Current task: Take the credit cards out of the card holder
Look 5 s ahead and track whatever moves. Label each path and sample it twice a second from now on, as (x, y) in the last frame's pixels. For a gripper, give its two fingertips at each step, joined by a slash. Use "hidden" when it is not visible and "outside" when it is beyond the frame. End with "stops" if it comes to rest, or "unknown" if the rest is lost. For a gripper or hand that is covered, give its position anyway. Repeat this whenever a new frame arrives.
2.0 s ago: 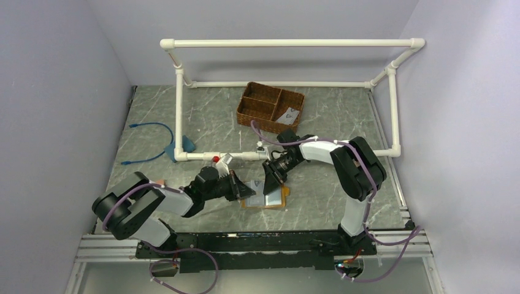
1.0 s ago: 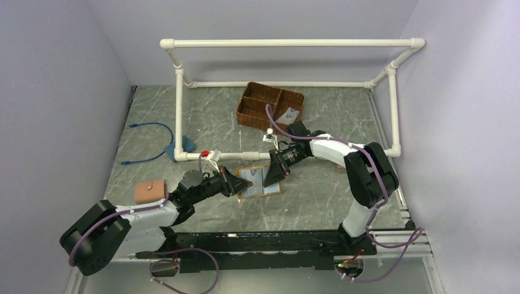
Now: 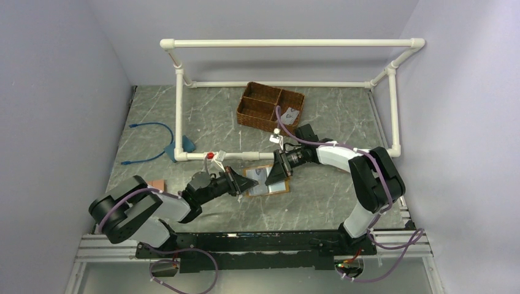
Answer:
orange card holder: (267, 180) (267, 179) (267, 180) (265, 181) (265, 181) (265, 182) (261, 182) (258, 183) (253, 184) (250, 190) (250, 197)
gold credit card: hidden hidden hidden hidden hidden hidden hidden (251, 184) (248, 186) (245, 191) (245, 197)
left gripper: (259, 182)/(258, 184) (260, 181)/(258, 183) (256, 180)/(254, 183) (247, 181)/(244, 185) (242, 188)/(237, 193) (249, 192)/(246, 196) (247, 190)/(245, 194) (245, 188)/(243, 191) (241, 189)/(240, 191) (238, 193)/(237, 195) (238, 199)/(237, 201)

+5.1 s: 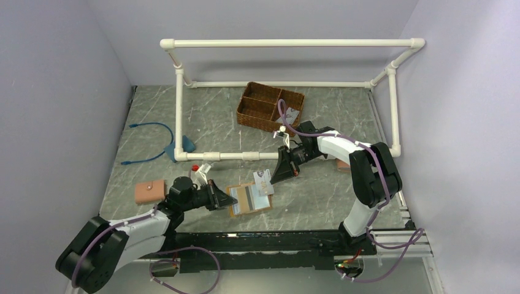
silver credit card: (263, 182) (263, 182) (263, 182) (264, 182) (265, 181) (268, 176) (275, 168) (282, 155) (292, 113) (290, 105) (284, 115)
left gripper: (238, 201)/(237, 202) (234, 193)/(228, 198) (232, 186)/(223, 193) (244, 184)/(238, 189) (256, 182)/(253, 185) (259, 179)/(256, 183) (256, 175)/(249, 181) (250, 171)/(242, 179) (236, 162)/(230, 171) (237, 171)/(229, 178) (238, 170)/(229, 178)
right gripper: (271, 182)/(272, 184) (271, 182)/(272, 184) (271, 182)/(272, 183) (271, 182)/(273, 183) (272, 181)/(274, 183) (274, 177)/(276, 179) (278, 170)/(280, 172) (284, 158)/(285, 160) (294, 117)/(295, 118) (292, 106)/(294, 109) (290, 108)/(295, 113)

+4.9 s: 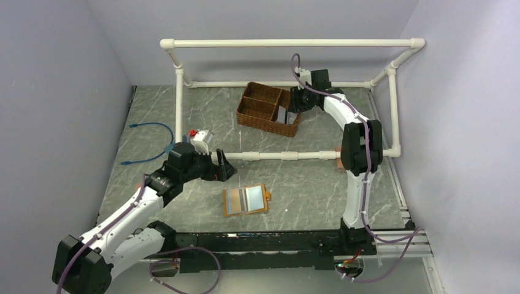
left gripper: (237, 170)/(229, 178) (239, 171)/(231, 179) (239, 187)/(228, 194) (242, 194)/(232, 199) (241, 197)/(236, 202) (237, 197)/(232, 201) (233, 202)/(229, 206) (234, 202)/(230, 206) (233, 203)/(229, 207) (236, 201)/(232, 206) (238, 200)/(234, 204)
right gripper: (289, 108)/(293, 113) (292, 108)/(299, 114) (286, 146)/(284, 158) (273, 165)/(275, 179) (264, 180)/(267, 193) (257, 190)/(258, 198) (248, 193)/(249, 200) stops

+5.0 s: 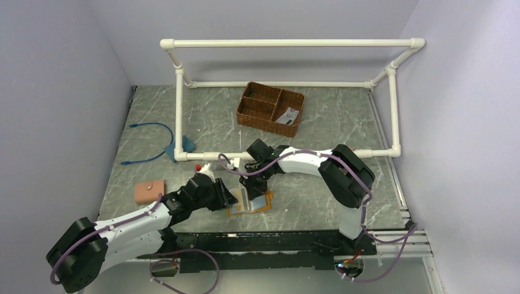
gold credit card: (240, 199) (241, 198) (243, 197) (245, 194) hidden hidden hidden hidden (251, 196) stops
left gripper: (238, 200)/(234, 204) (240, 201)/(236, 205) (244, 200)/(238, 205) (244, 198)/(240, 202) (247, 196)/(243, 201) (248, 194)/(244, 198) (244, 193)/(240, 197) (249, 192)/(243, 196) (255, 189)/(246, 194) (252, 189)/(244, 195) (251, 190)/(243, 195)
right gripper: (246, 193)/(250, 201) (247, 193)/(251, 201) (247, 193)/(252, 200) (247, 193)/(252, 199) (251, 189)/(255, 195) (255, 186)/(258, 189) (253, 187)/(256, 190) (253, 186)/(255, 188) (256, 183)/(258, 185) (254, 184)/(256, 186) (252, 186)/(254, 187)

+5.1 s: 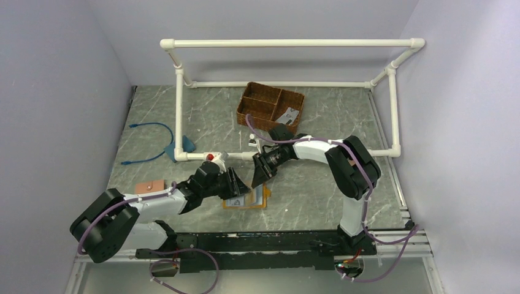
gold credit card: (250, 195) (251, 192) (251, 190) (249, 188) (249, 186) (249, 184) (249, 184) (249, 184) (249, 185) (249, 186) (246, 189)

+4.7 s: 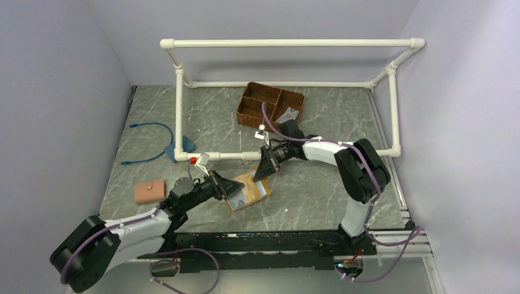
orange card holder: (247, 191) (248, 193) (254, 195) stops
gold credit card: (249, 186) (243, 192) (239, 196) (242, 195) (251, 189) (255, 174) (260, 143) (265, 105) (264, 108) (263, 112) hidden
left gripper: (245, 184)/(243, 187) (239, 190)/(238, 192) (236, 193)/(235, 194) (239, 191)/(238, 193) (248, 185)/(247, 187) (248, 181)/(242, 186) (242, 180)/(232, 189) (232, 182)/(223, 193) stops
right gripper: (253, 180)/(254, 182) (254, 184)/(256, 185) (257, 184)/(260, 186) (264, 179)/(277, 176) (262, 172)/(267, 184) (260, 169)/(263, 177) (262, 145)/(264, 148) (267, 104)/(269, 106) (266, 106)/(268, 109) (265, 109)/(267, 111) (259, 106)/(268, 112)

